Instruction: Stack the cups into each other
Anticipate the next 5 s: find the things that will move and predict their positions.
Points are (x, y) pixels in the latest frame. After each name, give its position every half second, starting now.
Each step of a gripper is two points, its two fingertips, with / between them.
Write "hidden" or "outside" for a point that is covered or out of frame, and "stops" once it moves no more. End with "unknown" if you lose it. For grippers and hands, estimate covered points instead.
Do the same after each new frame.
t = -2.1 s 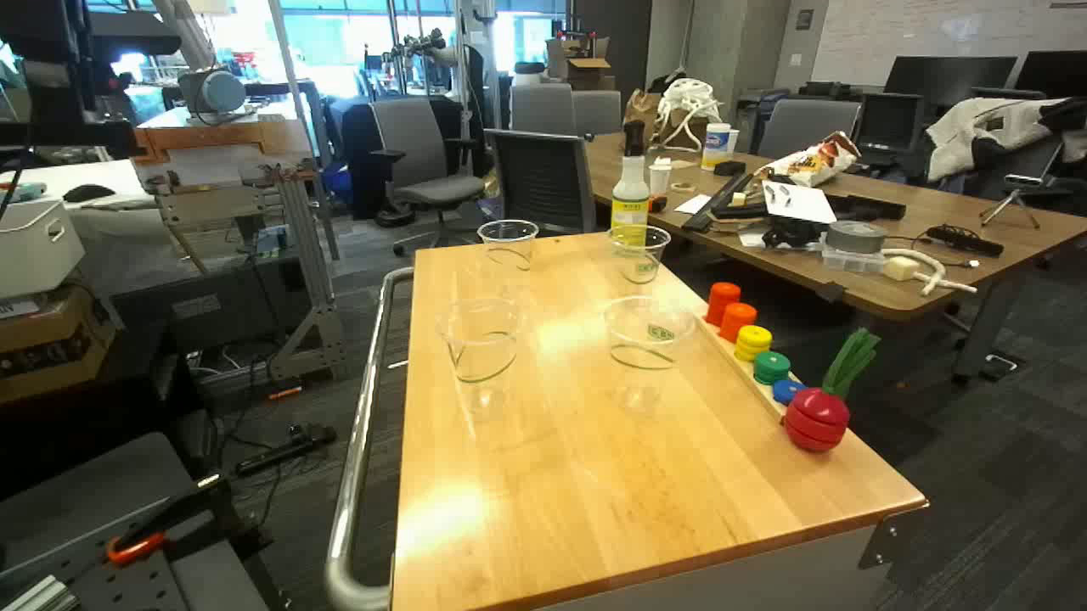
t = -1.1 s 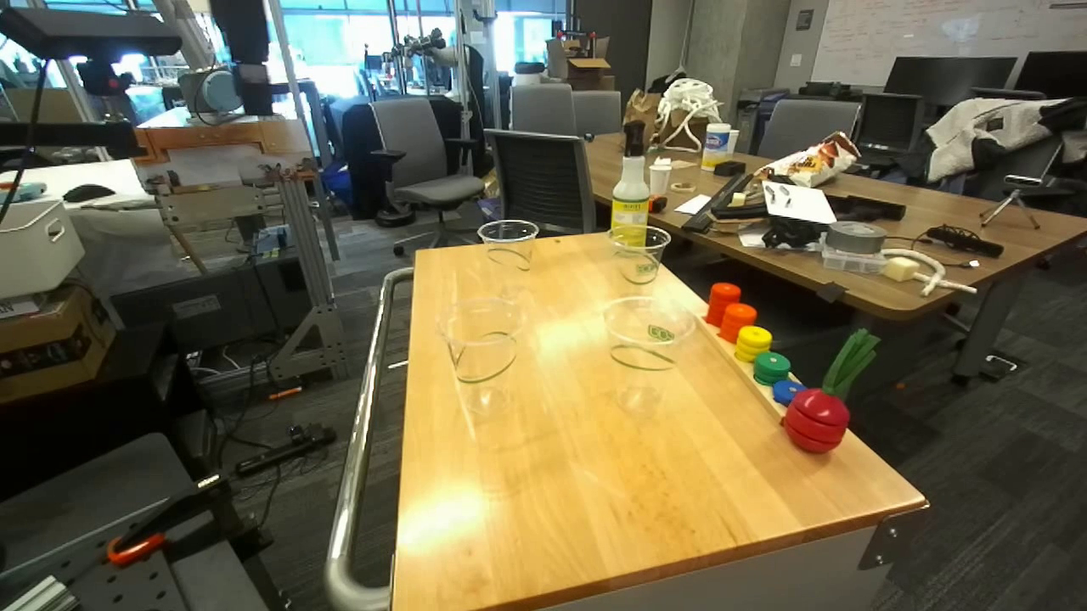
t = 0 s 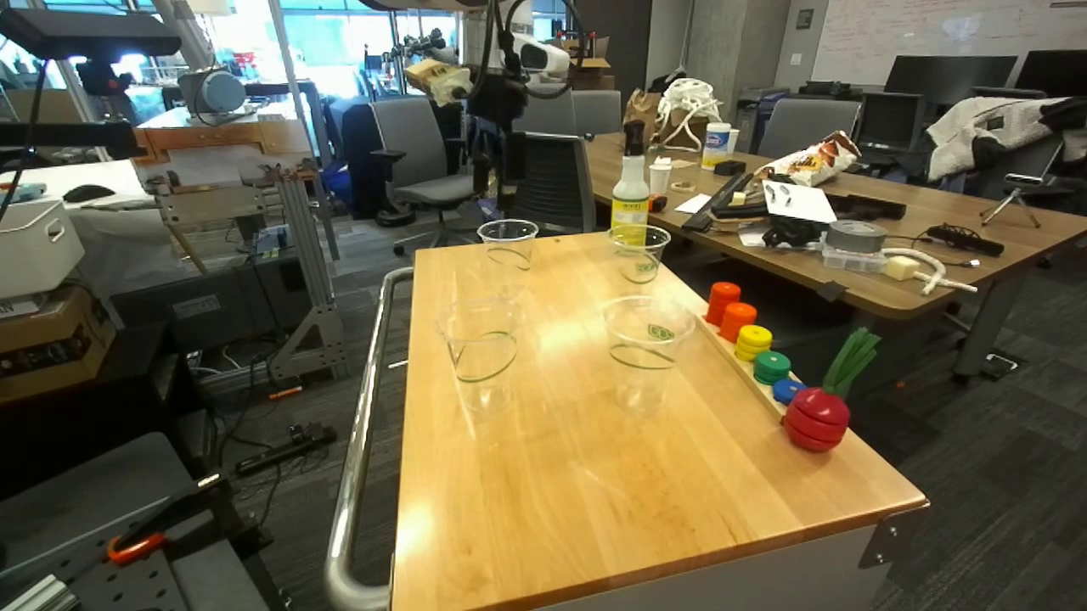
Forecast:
clear plastic cup: (508, 253) (508, 253) (507, 253) (499, 252) (515, 199) (573, 128) (632, 129) (640, 175) (633, 192) (628, 208) (632, 235)
gripper: (504, 210)/(481, 193) (529, 243)/(508, 226) (519, 254)/(511, 246) (506, 247)/(505, 245) (502, 203)/(501, 201) (583, 77)/(582, 75) (636, 113)/(636, 111) (648, 165)/(647, 163) (637, 175)/(637, 173) (628, 197)/(627, 196) (638, 214)/(637, 210)

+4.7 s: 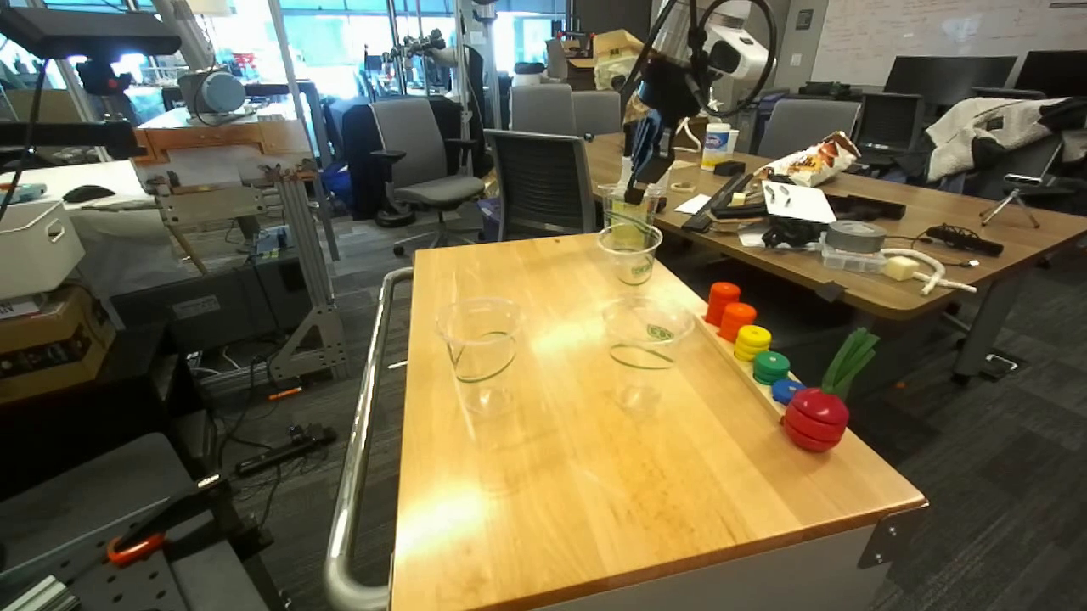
clear plastic cup: (630, 217) (633, 251) (634, 253) (634, 253) (634, 253) (631, 253) (625, 251) (630, 205) (647, 111) (630, 135) (609, 178)
clear plastic cup: (630, 258) (633, 258) (634, 258) (634, 258) (634, 258) (631, 258) (626, 256) (631, 211) (647, 118) (630, 143) (609, 186)
gripper: (633, 206)/(633, 204) (639, 218)/(635, 205) (635, 237)/(624, 211) (623, 246)/(610, 222) (643, 252)/(626, 232) (637, 260)/(629, 250) (621, 248)/(621, 247) (621, 212)/(621, 210) (640, 93)/(641, 90) (643, 68)/(645, 65) (585, 141)/(588, 138)

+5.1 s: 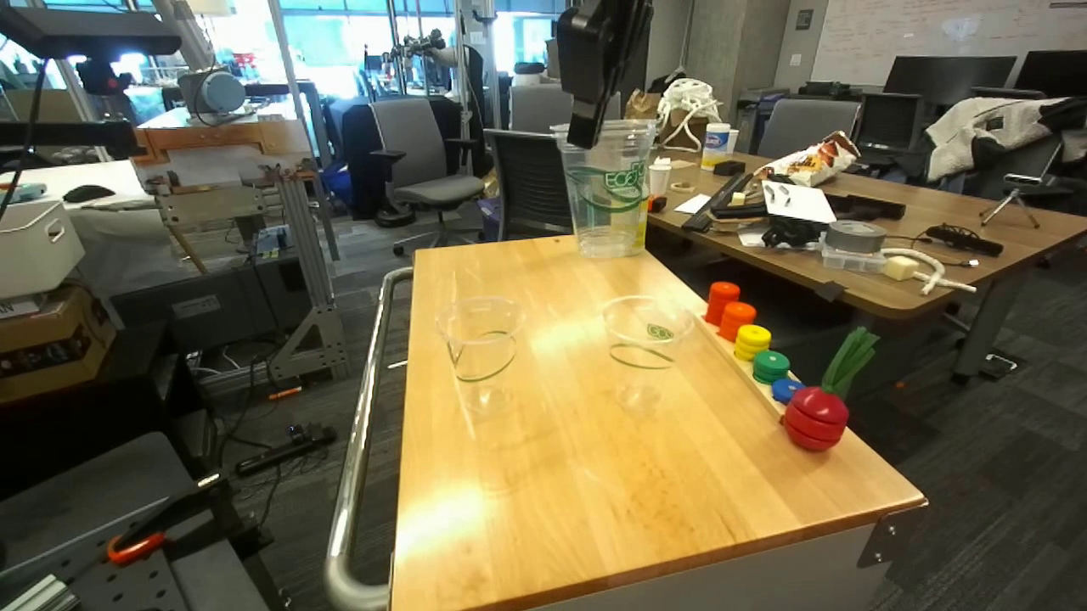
clear plastic cup: (606, 183) (629, 209) (653, 234) (649, 273) (641, 314) (635, 346) (635, 346) (639, 344) (644, 343) (643, 330) (623, 272)
clear plastic cup: (606, 192) (629, 217) (651, 243) (648, 280) (641, 320) (635, 351) (635, 351) (639, 350) (643, 348) (641, 335) (622, 278)
clear plastic cup: (644, 353) (644, 353) (644, 353) (641, 355) (638, 357) (635, 358) (635, 358) (638, 356) (641, 354) (640, 342) (621, 285)
gripper: (583, 150)/(586, 147) (613, 200)/(616, 197) (630, 226)/(634, 222) (618, 247)/(622, 243) (613, 278)/(618, 270) (609, 319)/(631, 279) (610, 337)/(635, 284) (625, 349)/(643, 305) (639, 351)/(645, 335) (639, 345)/(640, 340) (639, 327)/(640, 323)

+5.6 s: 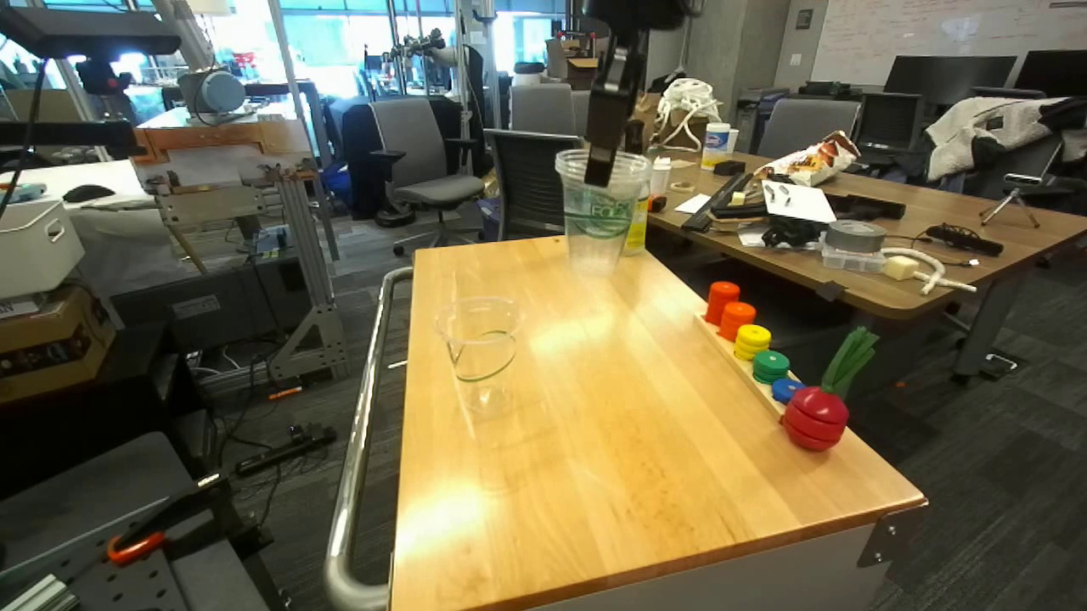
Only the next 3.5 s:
clear plastic cup: (600, 202) (518, 200) (468, 208) (465, 231) (462, 254) (470, 278) (478, 315) (477, 339)
clear plastic cup: (598, 209) (517, 208) (468, 216) (466, 239) (463, 263) (470, 286) (479, 322) (479, 346)
clear plastic cup: (598, 217) (517, 216) (468, 225) (466, 248) (465, 271) (472, 294) (481, 329) (481, 353)
gripper: (598, 188)/(599, 186) (507, 141)/(509, 139) (463, 195)/(465, 192) (469, 243)/(471, 239) (432, 255)/(435, 251) (462, 265)/(464, 261) (462, 295)/(466, 284) (445, 284)/(462, 247)

